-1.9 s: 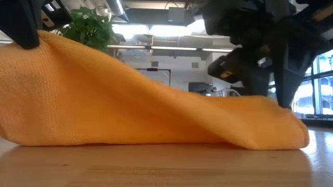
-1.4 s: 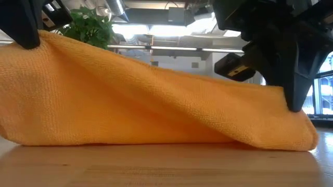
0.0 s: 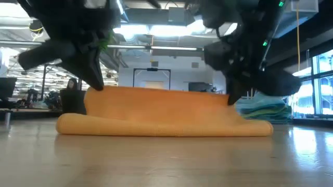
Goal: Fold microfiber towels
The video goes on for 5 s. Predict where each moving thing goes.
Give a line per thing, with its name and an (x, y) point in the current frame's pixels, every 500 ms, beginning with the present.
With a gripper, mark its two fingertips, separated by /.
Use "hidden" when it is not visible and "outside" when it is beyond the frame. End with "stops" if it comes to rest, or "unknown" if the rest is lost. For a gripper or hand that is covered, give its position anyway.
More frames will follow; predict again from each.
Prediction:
orange microfiber towel: (162, 114) (162, 115) (162, 117) (164, 122) (164, 124) (164, 124) (163, 124) (148, 127) (136, 129) stops
robot's left gripper: (99, 90)/(99, 90) (111, 90)/(111, 90) (113, 92)/(113, 92) (114, 93)/(114, 93) (100, 87)/(100, 92) (115, 71)/(115, 77) (102, 120)/(101, 126) (91, 130)/(94, 133) (89, 131)/(93, 130) (99, 126)/(103, 125) (97, 127)/(101, 126)
robot's right gripper: (232, 104)/(232, 103) (221, 109)/(221, 109) (213, 110)/(212, 109) (212, 114)/(211, 113) (214, 108)/(211, 103) (204, 85)/(199, 85) (223, 127)/(218, 121) (217, 125)/(214, 119) (212, 66)/(203, 66) (166, 119)/(158, 108) (167, 144)/(155, 124)

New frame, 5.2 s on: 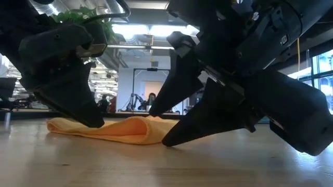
orange microfiber towel: (136, 129) (135, 130) (133, 130) (142, 115) (143, 106) (145, 103) (147, 101) (147, 98) (149, 100) (136, 97) (136, 100)
robot's left gripper: (97, 127)/(100, 126) (97, 127)/(100, 126) (90, 129)/(90, 130) (75, 46)/(56, 46) (84, 60)/(62, 61) (69, 106)/(38, 117) (79, 117)/(56, 128) (88, 131)/(70, 144) (91, 134)/(80, 145) (91, 118)/(91, 118) (83, 54)/(83, 54)
robot's right gripper: (166, 140)/(153, 114) (161, 148)/(151, 129) (171, 150)/(169, 148) (175, 89)/(175, 89) (173, 65)/(173, 65) (182, 66)/(182, 65) (172, 46)/(171, 45) (171, 46)/(171, 45) (175, 48)/(174, 48) (210, 63)/(209, 63) (238, 50)/(237, 49)

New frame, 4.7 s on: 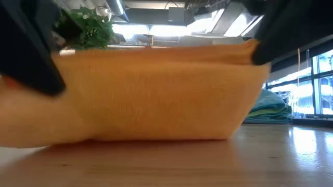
orange microfiber towel: (126, 95) (143, 104) (156, 113) (155, 121) (156, 124) (156, 124) (156, 124) (156, 124) (155, 124) stops
robot's left gripper: (47, 99)/(47, 99) (110, 64)/(110, 64) (120, 100)/(120, 100) (118, 115)/(118, 115) (119, 118)/(117, 123) (105, 93)/(102, 100) (125, 81)/(122, 86) (124, 84)/(120, 89) (113, 84)/(108, 90) stops
robot's right gripper: (258, 64)/(256, 64) (218, 55)/(218, 55) (201, 93)/(201, 92) (190, 109)/(190, 108) (191, 119)/(190, 115) (191, 87)/(187, 79) (204, 133)/(194, 121) (180, 133)/(175, 123) (161, 146)/(159, 135) (159, 156)/(158, 150) (161, 155)/(160, 154)

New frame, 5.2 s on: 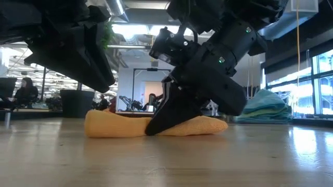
orange microfiber towel: (153, 125) (204, 97) (224, 94) (236, 97) (248, 100) (245, 99) (245, 99) (245, 99) (245, 99) (243, 95) (242, 91)
robot's right gripper: (162, 155)/(162, 155) (201, 84)/(201, 84) (224, 47)/(224, 46) (233, 53)/(233, 53) (244, 98)/(243, 96) (230, 80)/(228, 77) (246, 71)/(250, 70) (272, 79)/(275, 76) (276, 88)/(275, 85) (266, 86)/(267, 83) (255, 69)/(254, 69)

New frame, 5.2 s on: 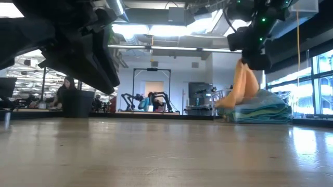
orange microfiber towel: (241, 89) (244, 101) (245, 100) (245, 100) (245, 100) (245, 100) (245, 100) (246, 99) (249, 96) (252, 96) (254, 98)
robot's left gripper: (116, 86)/(111, 92) (116, 86)/(111, 92) (116, 86)/(111, 92) (115, 86)/(110, 92) (112, 85)/(107, 92) (136, 83)/(133, 90) (141, 85)/(138, 91) (142, 84)/(139, 90) stops
robot's right gripper: (243, 64)/(243, 63) (262, 92)/(261, 91) (268, 85)/(265, 83) (272, 67)/(274, 65) (267, 76)/(271, 75) (252, 78)/(268, 78) (258, 93)/(273, 93) (259, 96)/(271, 95) (263, 92)/(263, 92) (262, 89)/(266, 88) (262, 78)/(272, 71)

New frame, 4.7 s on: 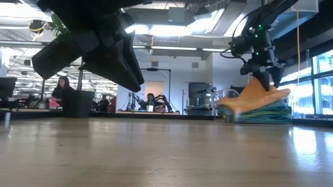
orange microfiber towel: (253, 97) (254, 98) (258, 102) stops
robot's left gripper: (142, 84)/(139, 90) (144, 84)/(141, 90) (145, 84)/(142, 90) (145, 84)/(142, 89) (147, 83)/(144, 89) (147, 65)/(147, 66) (111, 48)/(111, 48) (85, 35)/(85, 35) (74, 28)/(74, 28) (77, 32)/(77, 32) (85, 36)/(85, 36)
robot's right gripper: (268, 91)/(277, 88) (253, 79)/(263, 74) (268, 109)/(275, 107) (262, 93)/(267, 90) (235, 67)/(240, 67) (244, 79)/(244, 80) (244, 53)/(243, 53) (267, 44)/(267, 45) (275, 46)/(274, 47) stops

